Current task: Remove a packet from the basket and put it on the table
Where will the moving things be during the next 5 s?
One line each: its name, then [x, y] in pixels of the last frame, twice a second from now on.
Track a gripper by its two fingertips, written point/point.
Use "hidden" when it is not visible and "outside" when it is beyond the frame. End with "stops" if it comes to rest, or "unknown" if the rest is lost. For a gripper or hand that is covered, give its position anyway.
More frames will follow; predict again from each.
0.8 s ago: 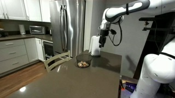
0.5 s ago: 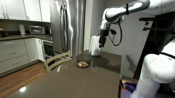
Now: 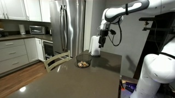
small orange and silver packet: [84, 64] [84, 64] [84, 64] [84, 64] [84, 64] [84, 64] [84, 64] [84, 64] [84, 63] [85, 60] [84, 56]
gripper: [102, 47]/[100, 48] [96, 48]/[93, 49] [90, 49]/[86, 50] [87, 52]/[83, 53] [87, 56]/[82, 57] [86, 59]/[81, 60] [87, 60]/[83, 62] [87, 63]/[83, 65] [85, 65]/[84, 65] [85, 63]/[85, 63] [85, 60]/[84, 60]

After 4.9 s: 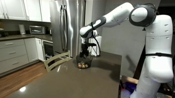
small orange and silver packet: [84, 56] [83, 56] [80, 58] [78, 62] [76, 65] [75, 68] [75, 71] [76, 74] stops
gripper: [85, 60]/[84, 60] [83, 59]/[83, 59] [81, 61]/[81, 61] [79, 65]/[79, 65] [78, 68]/[78, 68] [76, 69]/[76, 70] [77, 73]/[76, 74] [77, 74]/[76, 76] [77, 72]/[75, 76] [76, 67]/[74, 71] [77, 63]/[75, 67]

